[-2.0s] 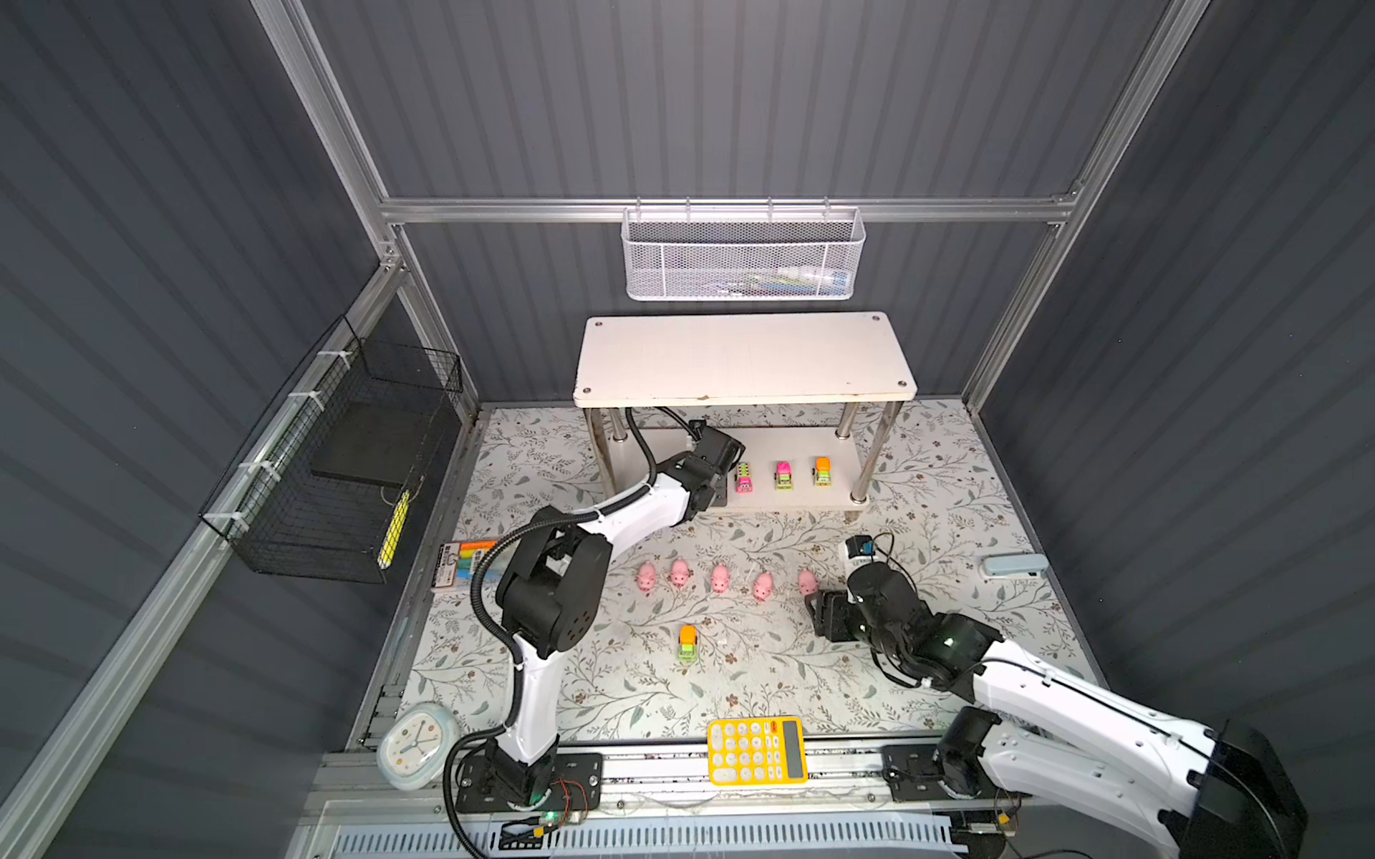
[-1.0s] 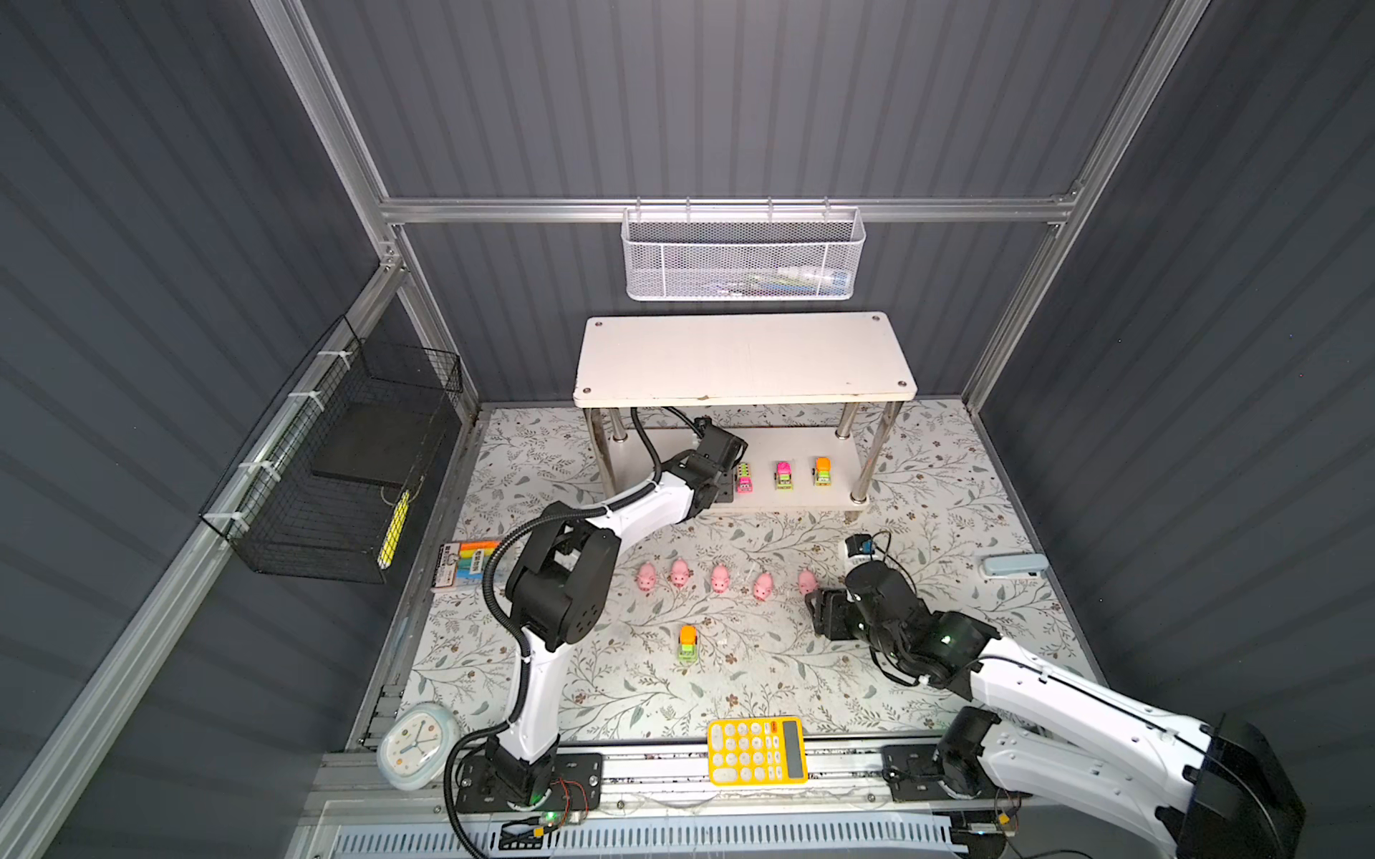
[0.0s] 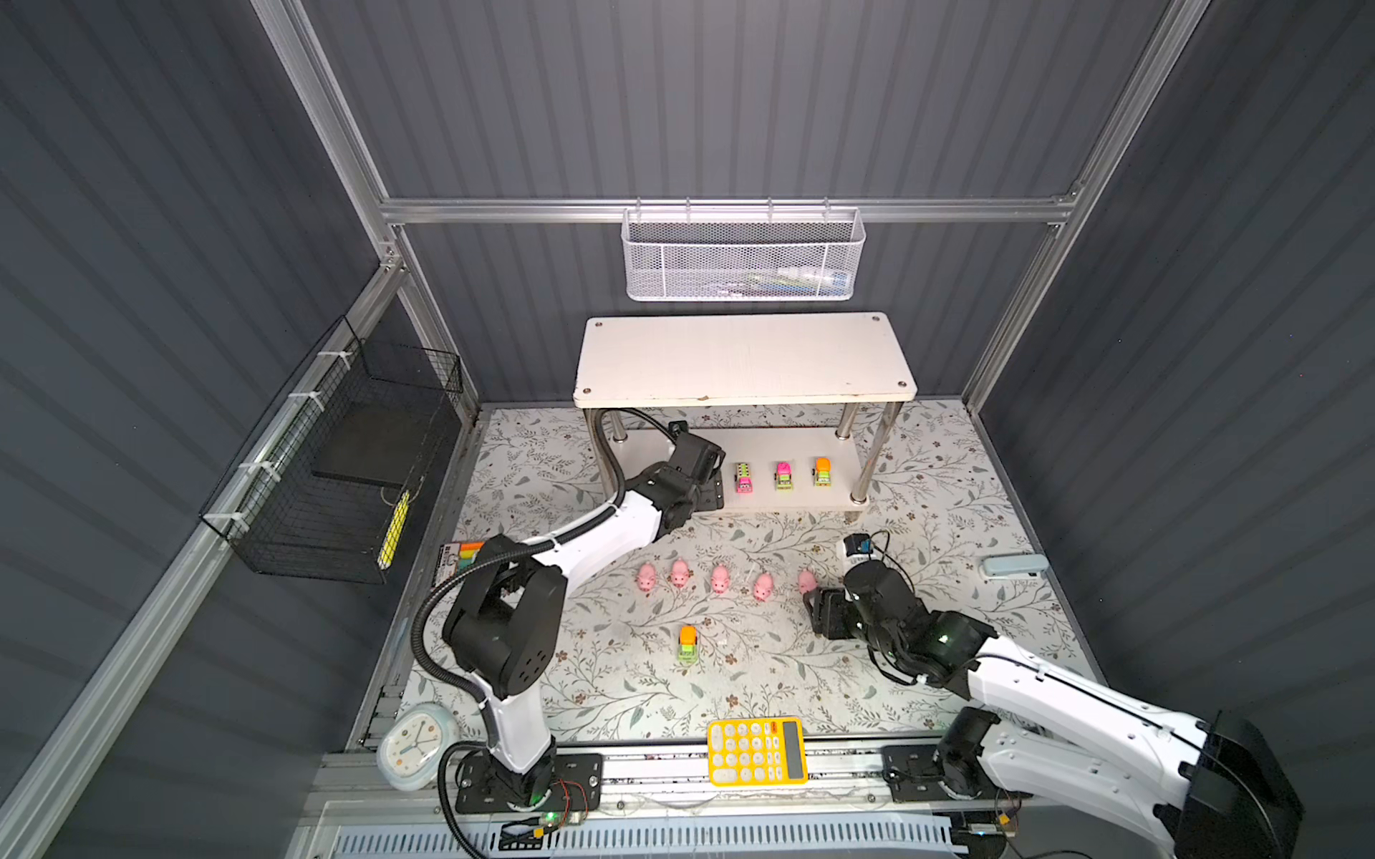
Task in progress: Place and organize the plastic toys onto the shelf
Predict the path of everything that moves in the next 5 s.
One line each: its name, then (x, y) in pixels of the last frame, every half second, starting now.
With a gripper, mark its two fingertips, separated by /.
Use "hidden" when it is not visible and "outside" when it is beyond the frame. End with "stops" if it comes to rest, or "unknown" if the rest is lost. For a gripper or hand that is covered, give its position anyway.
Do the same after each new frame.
robot's left gripper: (672, 485)/(712, 482) (671, 541)/(715, 539) (662, 626)/(708, 624) (669, 639)/(704, 635) (676, 644)/(702, 641) (681, 643)/(698, 641) (683, 642)/(699, 640) (669, 597)/(685, 596) (661, 535)/(676, 534) (667, 490)/(681, 490) (662, 481)/(676, 480)

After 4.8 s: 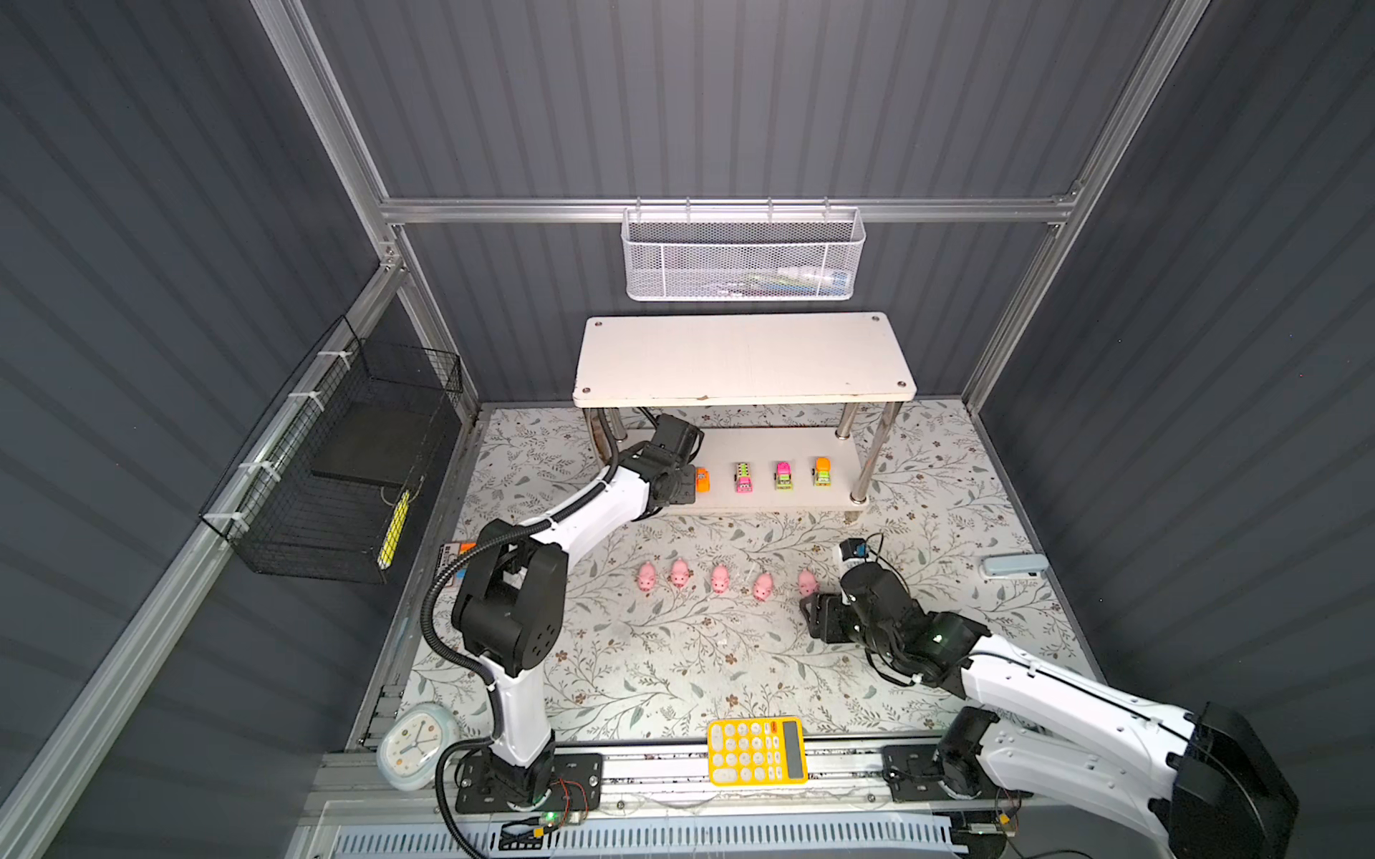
robot's left gripper: (663, 484)/(677, 484) (655, 482)/(669, 482) (649, 481)/(663, 480) (651, 473)/(665, 472) (645, 474)/(672, 472) (640, 478)/(675, 475) (644, 476)/(681, 471) (640, 478)/(679, 473) (632, 488)/(673, 483) (643, 500)/(683, 497) (666, 515)/(707, 514)

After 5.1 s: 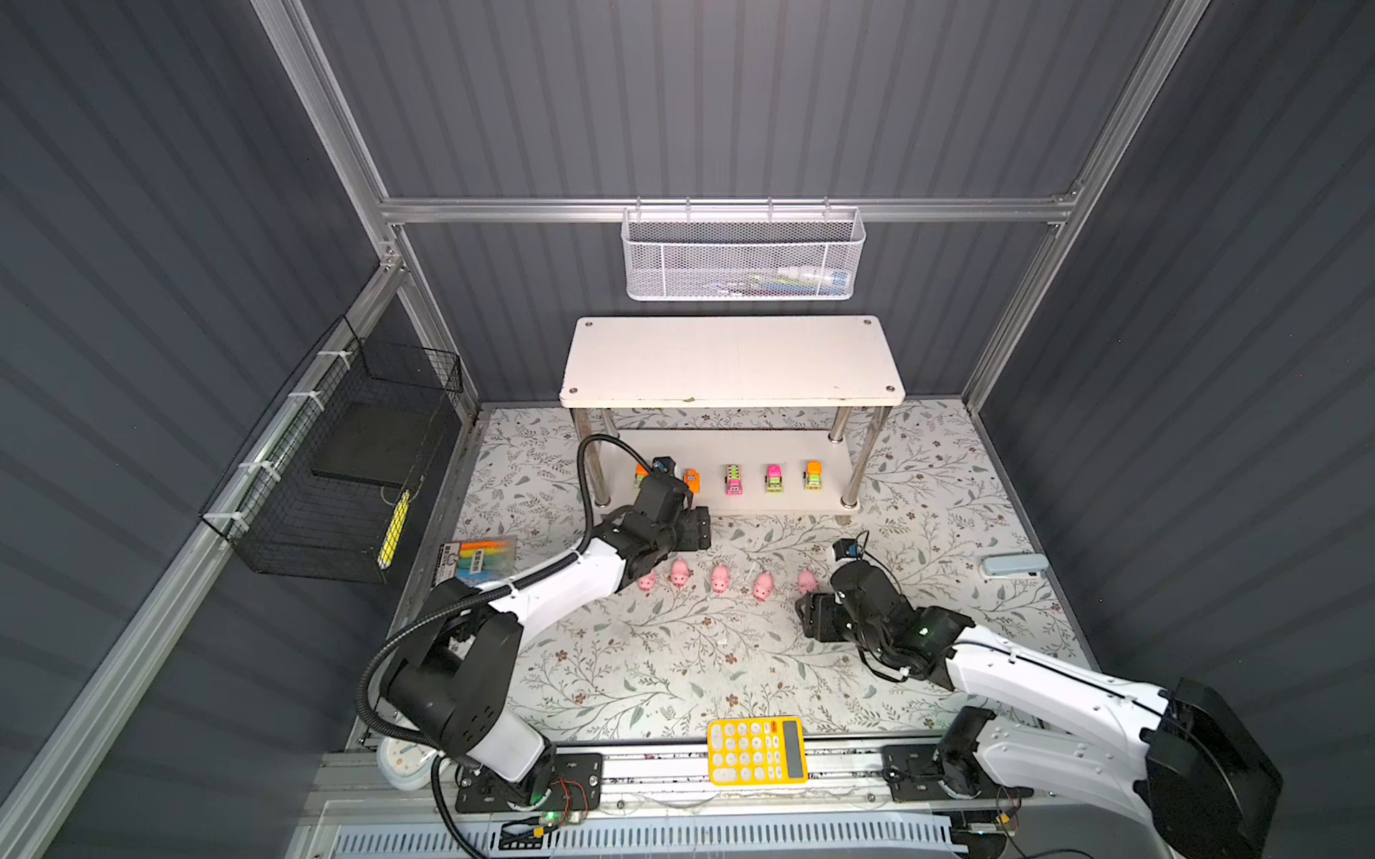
robot's left gripper: (666, 520)/(707, 519) (645, 548)/(688, 544) (626, 558)/(670, 553) (625, 560)/(670, 555) (627, 562)/(671, 557) stops
robot's right gripper: (797, 606)/(831, 605) (798, 588)/(833, 587) (789, 588)/(819, 586) (794, 591)/(817, 588) (796, 585)/(817, 583) (810, 578)/(826, 577) (859, 492)/(880, 491) (866, 418)/(887, 416) (852, 380)/(872, 379) (845, 367)/(865, 366) (839, 358)/(860, 357)

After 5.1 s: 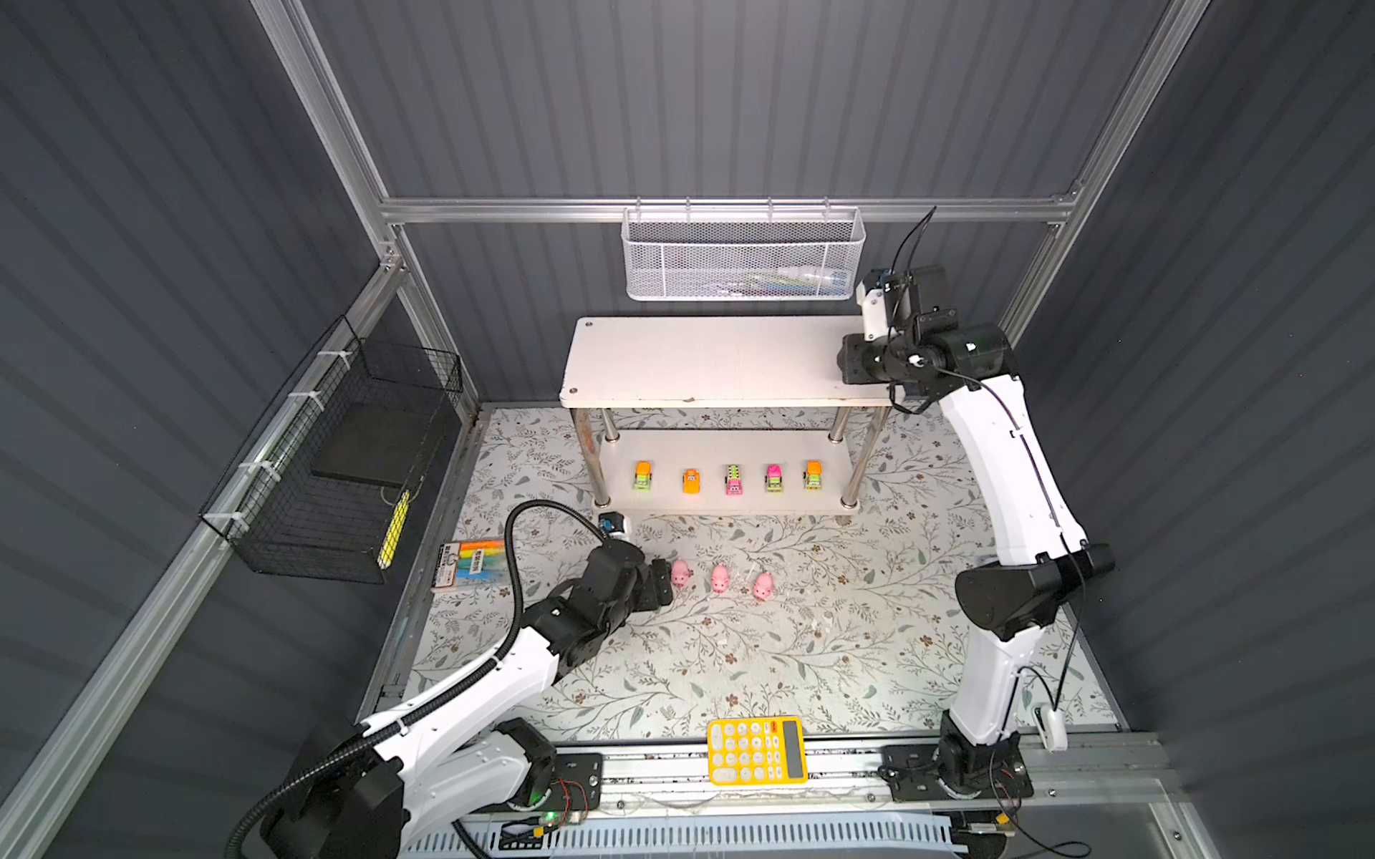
robot's right gripper: (836, 360)/(857, 359) (831, 360)/(859, 358) (839, 341)/(881, 340) (885, 406)/(930, 403) (837, 551)/(877, 549) (770, 587)/(810, 589) (738, 584)/(776, 588) (740, 589)/(774, 594) (745, 589)/(775, 594) (749, 590)/(768, 593) (765, 593)/(781, 593)

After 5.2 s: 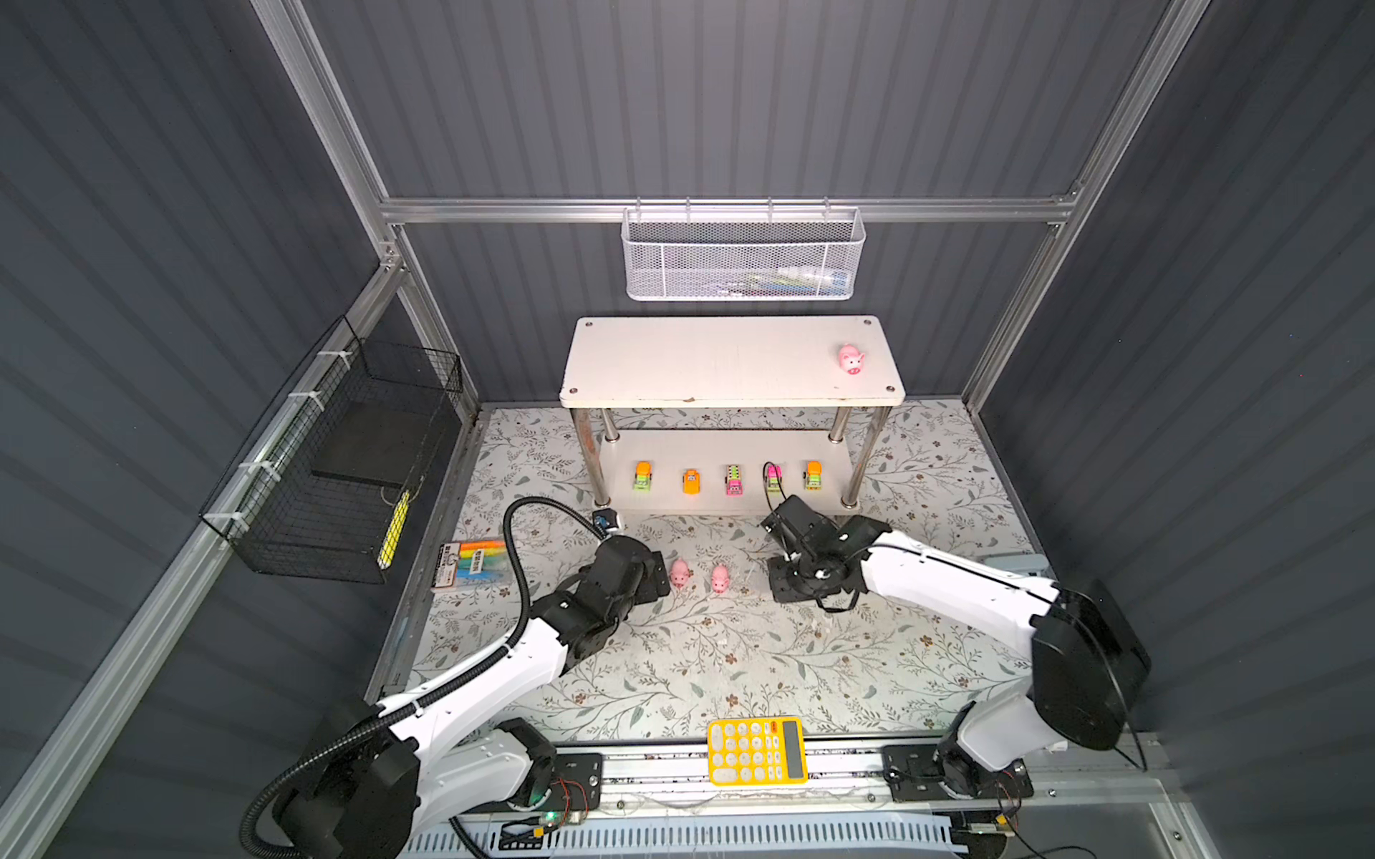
robot's right gripper: (776, 586)/(793, 584) (808, 503)/(826, 498) (818, 421)/(837, 416) (810, 388)/(830, 385) (800, 376)/(819, 373) (795, 371)/(814, 369) (792, 370)/(812, 367) (790, 367)/(809, 365) (785, 364)/(807, 361) (778, 363)/(809, 360) (780, 351)/(815, 348)

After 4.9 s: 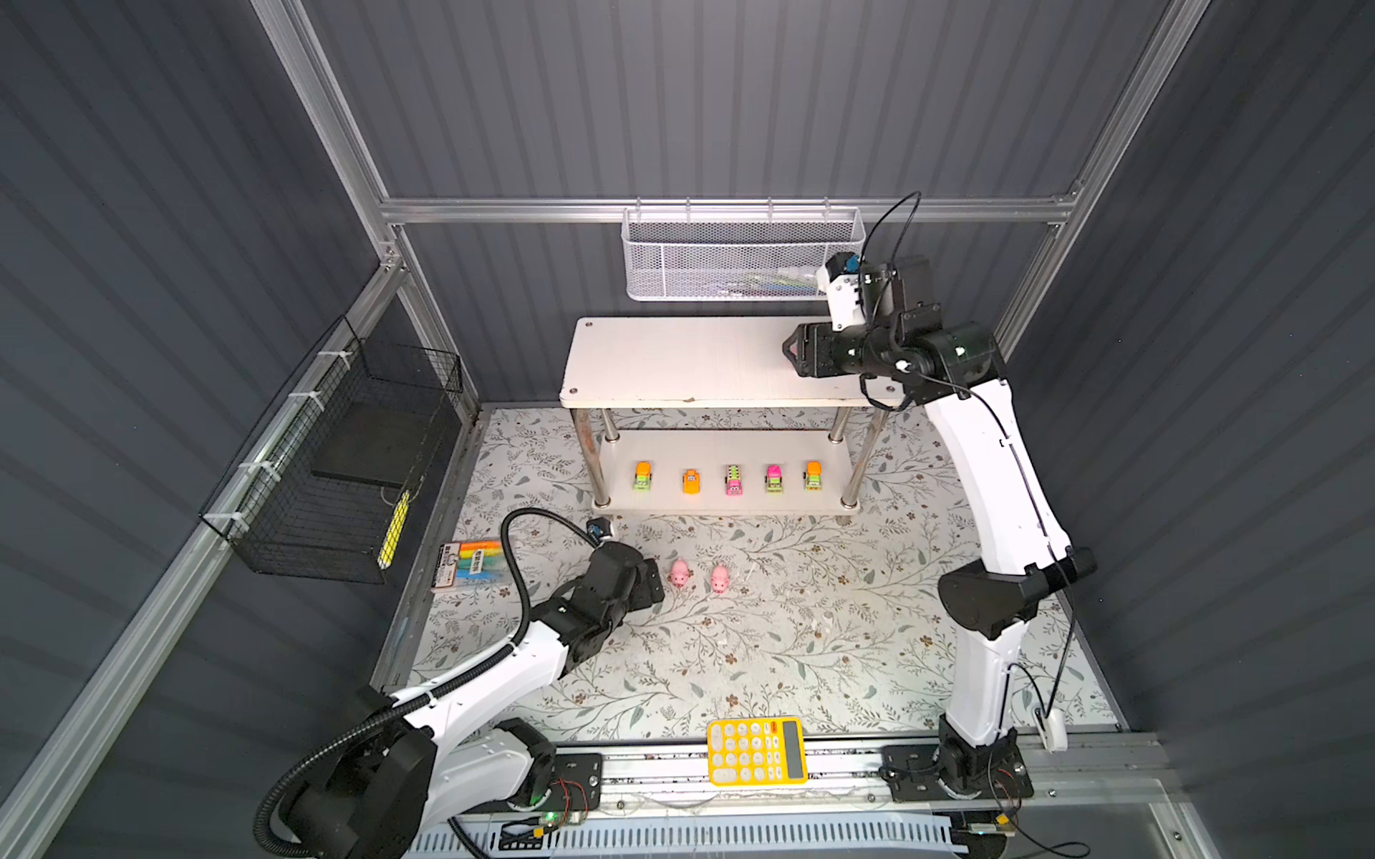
robot's right gripper: (781, 349)/(816, 346) (777, 360)/(812, 357) (773, 364)/(808, 362) (768, 370)/(803, 367) (766, 371)/(800, 369) (794, 353)/(832, 350) (792, 445)/(831, 429) (727, 581)/(762, 565) (697, 588)/(734, 577) stops

